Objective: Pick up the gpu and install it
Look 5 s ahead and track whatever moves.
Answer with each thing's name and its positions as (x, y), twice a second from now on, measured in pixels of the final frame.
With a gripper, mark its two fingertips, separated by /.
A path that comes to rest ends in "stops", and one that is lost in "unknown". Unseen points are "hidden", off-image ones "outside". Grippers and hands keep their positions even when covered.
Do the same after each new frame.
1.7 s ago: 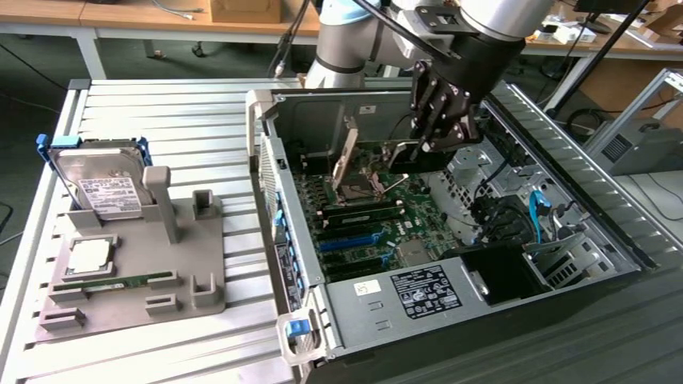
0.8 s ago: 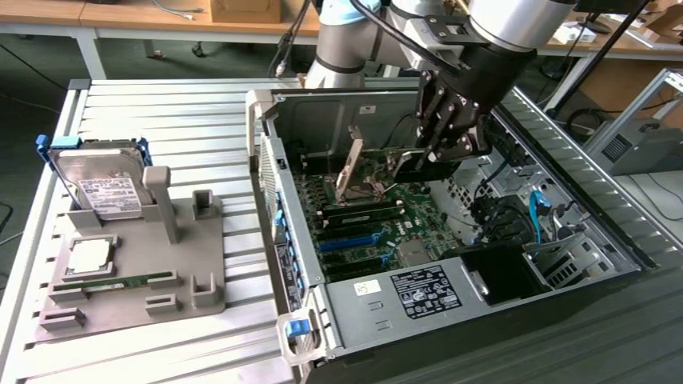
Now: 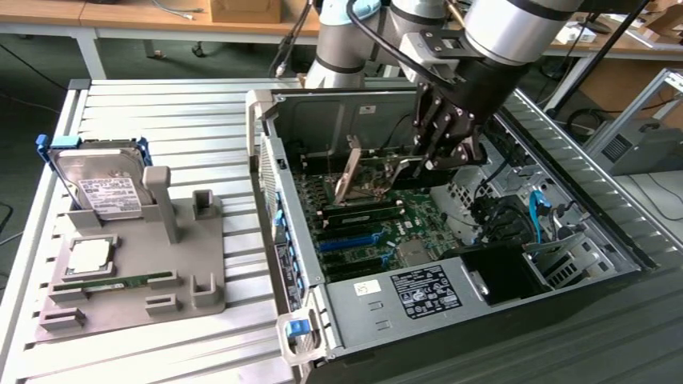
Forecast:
graphics card with metal bracket: (397, 176) (396, 179) (394, 183) (392, 187) (391, 191) (389, 194) (388, 197) (386, 199) stops
gripper: (415, 163)/(420, 173) (413, 166)/(418, 176) (412, 168)/(417, 178) (410, 173)/(415, 183) (408, 177)/(412, 188) (408, 178)/(412, 188) (406, 181)/(410, 191) (404, 186)/(408, 196) stops

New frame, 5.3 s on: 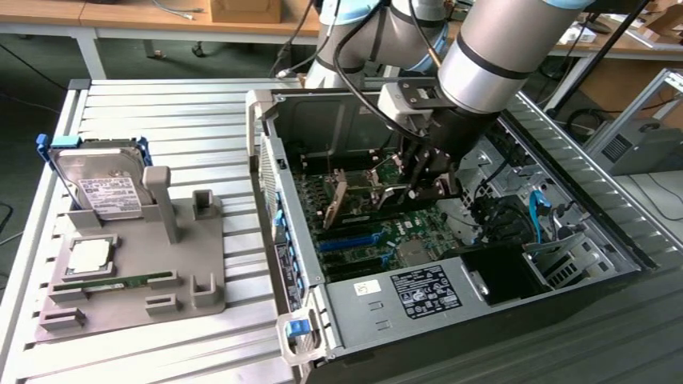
graphics card with metal bracket: (382, 204) (379, 205) (376, 207) (374, 209) (372, 210) (371, 211) (369, 212) (368, 213) stops
gripper: (400, 190)/(404, 200) (396, 191)/(400, 201) (392, 192)/(396, 202) (390, 196)/(394, 206) (387, 200)/(391, 210) (387, 201)/(391, 211) (384, 201)/(388, 211) (381, 203)/(385, 214) stops

